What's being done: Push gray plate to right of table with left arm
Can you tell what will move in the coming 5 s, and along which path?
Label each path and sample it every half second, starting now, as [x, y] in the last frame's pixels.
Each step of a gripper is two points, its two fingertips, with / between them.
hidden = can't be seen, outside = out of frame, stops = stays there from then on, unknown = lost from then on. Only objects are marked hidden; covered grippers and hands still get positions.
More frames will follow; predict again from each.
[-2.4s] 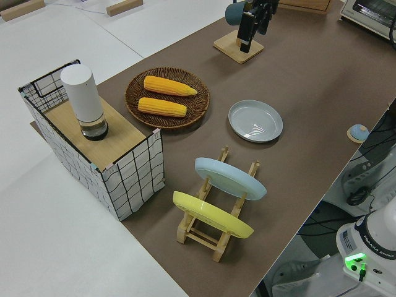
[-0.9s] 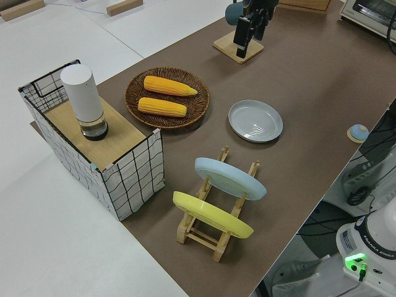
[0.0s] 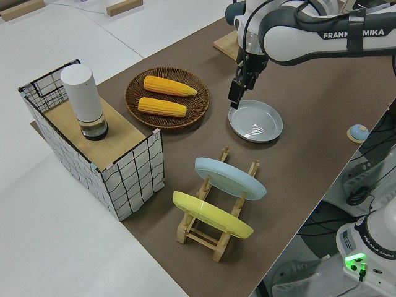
gray plate: [256, 121] [256, 121] [256, 121] [256, 121] [256, 122] [256, 123] [256, 122] [263, 114] [273, 103] [283, 94] [293, 86]
black robot gripper: [234, 108]/[250, 89] [240, 129]/[255, 110] [243, 144]/[258, 125] [243, 148]/[256, 129] [244, 146]/[253, 133] [245, 142]/[248, 137] [247, 140]/[248, 137] [255, 133]/[256, 129] [267, 121]/[269, 118] [280, 111]/[282, 108] [292, 103]/[294, 100]

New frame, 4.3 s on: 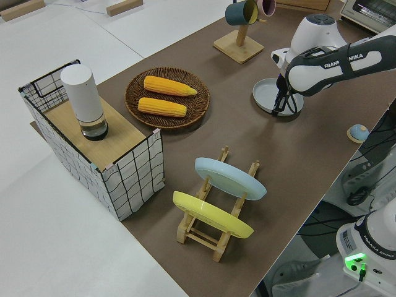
gray plate: [278, 97] [288, 89] [299, 82] [307, 76] [310, 74] [313, 72] stops
black robot gripper: [274, 114]/[276, 111] [286, 107]/[288, 103] [299, 99]/[301, 96] [308, 93]/[310, 90] [312, 90]/[313, 87] [316, 88]/[317, 85] [317, 86]/[317, 79] [318, 84]/[317, 72] [308, 76]/[308, 62] [291, 64]/[294, 53] [277, 64]/[286, 49]

